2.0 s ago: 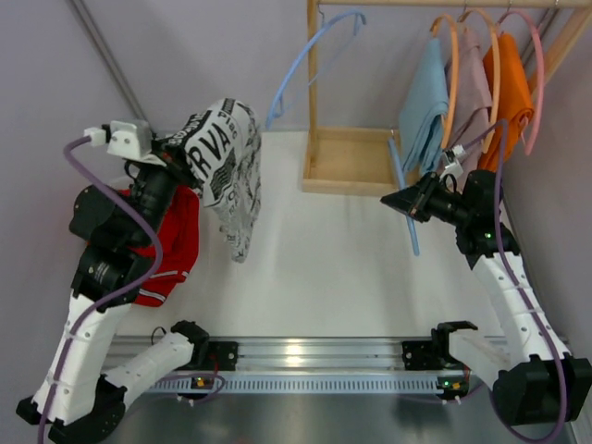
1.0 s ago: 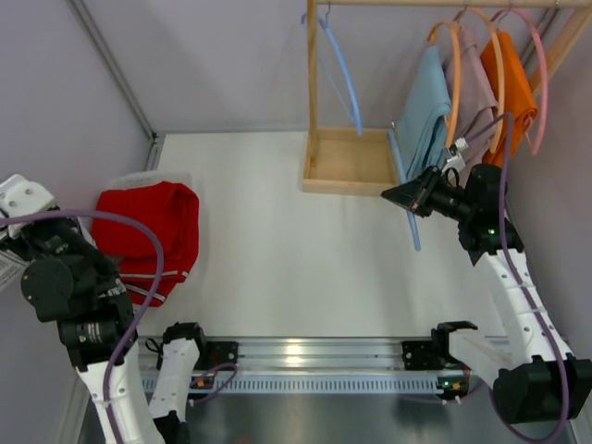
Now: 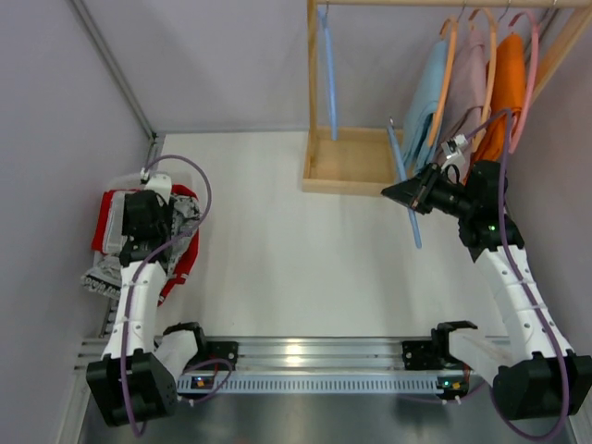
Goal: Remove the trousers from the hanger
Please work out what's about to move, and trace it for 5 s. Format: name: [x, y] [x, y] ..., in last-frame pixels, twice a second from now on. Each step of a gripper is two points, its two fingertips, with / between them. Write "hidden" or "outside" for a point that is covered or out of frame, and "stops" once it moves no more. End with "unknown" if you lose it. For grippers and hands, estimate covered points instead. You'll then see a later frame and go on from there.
light blue notched hanger: [405, 187] [407, 183] [406, 166] [407, 123] [401, 85] [378, 70] [352, 70] [331, 70] stops
robot's left gripper: [129, 219]/[152, 221] [141, 200]/[179, 203] [146, 176]/[188, 185] [153, 162]/[194, 174] [152, 160]/[193, 169] [150, 162]/[191, 168] [148, 164]/[190, 169] [148, 164]/[190, 169] [149, 165]/[190, 172] [152, 166]/[193, 173] [154, 168]/[194, 175]
robot's right gripper: [384, 191]/[384, 191] [387, 191]/[388, 191] [380, 187]/[381, 187] [385, 121]/[385, 121] [373, 74]/[374, 75] [349, 74]/[349, 74] [324, 79]/[325, 79] [321, 75]/[335, 84] [355, 80]/[373, 85] [443, 82]/[461, 92] [446, 82]/[457, 98]

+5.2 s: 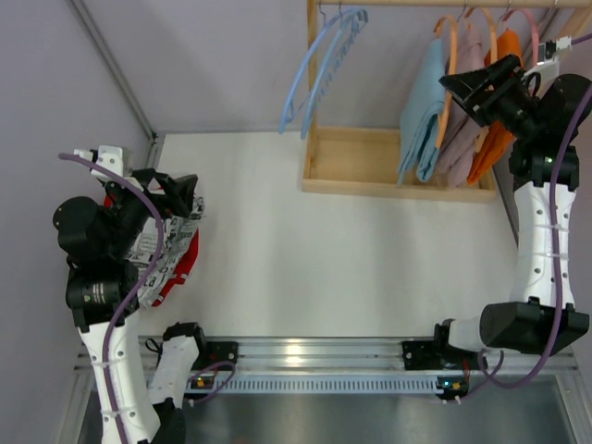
light blue trousers: [424, 115] [422, 116] [424, 113] [413, 119] [403, 139] [397, 174] [407, 185] [405, 186] [403, 184] [402, 184] [396, 183]
orange hanger: [446, 78] [444, 78] [442, 72] [435, 79] [427, 101] [418, 139] [422, 150] [420, 151] [418, 149] stops
robot's left gripper: [154, 168]/[194, 175] [158, 166]/[197, 171] [160, 164]/[198, 170] [159, 164]/[198, 170] [174, 171]/[210, 189] [263, 182]/[285, 215] [343, 192]/[368, 224] [378, 180]/[407, 205] [386, 175]/[407, 191] [388, 169]/[415, 190] [383, 167]/[402, 181]
robot's right gripper: [443, 78]/[452, 94] [425, 71]/[427, 76] [422, 62]/[422, 62] [412, 56]/[412, 56] [406, 95]/[406, 96] [398, 131]/[398, 132] [400, 139]/[400, 140] [399, 139]/[399, 140] stops

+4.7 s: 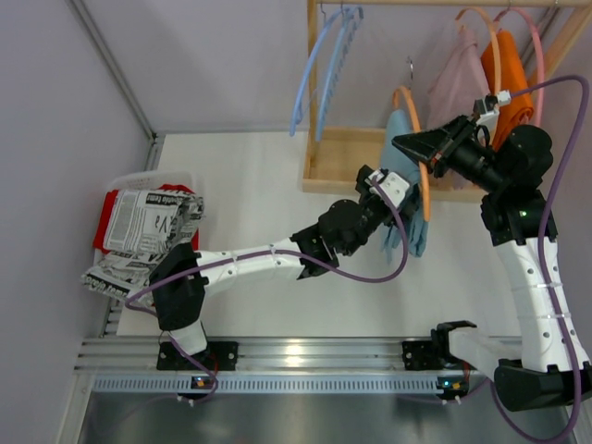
light blue trousers: [403, 184] [392, 189] [385, 205] [378, 192] [370, 179] [359, 188] [341, 178] [287, 124] [249, 184] [138, 193] [103, 242]
orange hanger: [416, 150] [412, 154] [405, 168] [408, 164] [409, 166] [404, 180] [407, 195] [415, 211] [419, 213] [421, 213] [424, 203]
robot's left gripper: [387, 171]/[415, 194] [392, 169]/[394, 170] [388, 172]/[391, 175] [376, 154]/[380, 157] [374, 132]/[378, 136] [367, 145]/[370, 149] [365, 127]/[369, 132] [247, 54]/[254, 57] [261, 115]/[266, 117] [95, 142]/[101, 140] [43, 208]/[48, 204]
robot's right gripper: [395, 138]/[395, 139] [394, 136]/[395, 137] [387, 160]/[387, 161] [400, 151]/[400, 152] [398, 157]/[398, 158] [391, 177]/[391, 178] [394, 192]/[394, 193] [398, 204]/[399, 204] [401, 205]/[401, 205] [401, 209]/[402, 209] [403, 202]/[403, 202]

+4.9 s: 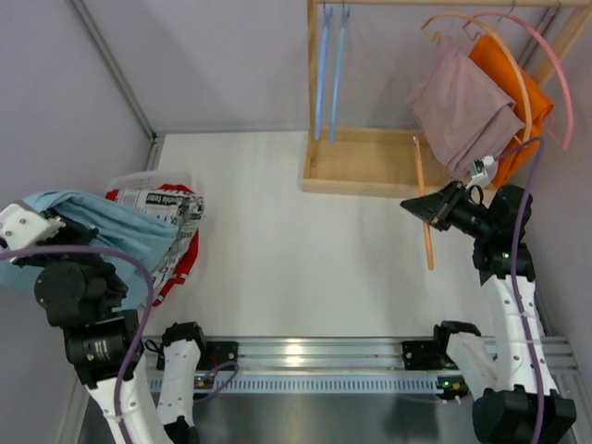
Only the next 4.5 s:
light blue trousers: [100, 242] [122, 241] [136, 233] [142, 229] stops
orange hanger: [424, 204] [423, 197] [411, 174] [403, 131] [394, 83] [376, 74] [359, 74] [349, 74] [344, 73] [349, 72]
robot's left gripper: [36, 207]/[41, 203] [108, 187]/[113, 186] [122, 186]/[154, 180] [98, 161]/[142, 153] [108, 165]/[150, 157] [111, 170]/[153, 164] [115, 175]/[157, 169] [139, 174]/[178, 172] [167, 150]/[200, 151] [237, 179]/[267, 193]
robot's right gripper: [403, 202]/[403, 202] [401, 197]/[401, 197] [394, 180]/[394, 180] [383, 130]/[383, 131] [369, 73]/[369, 74] [355, 71]/[355, 71] [337, 67]/[340, 71] [355, 77]/[369, 95] [380, 153]/[402, 153] [388, 224]/[416, 215]

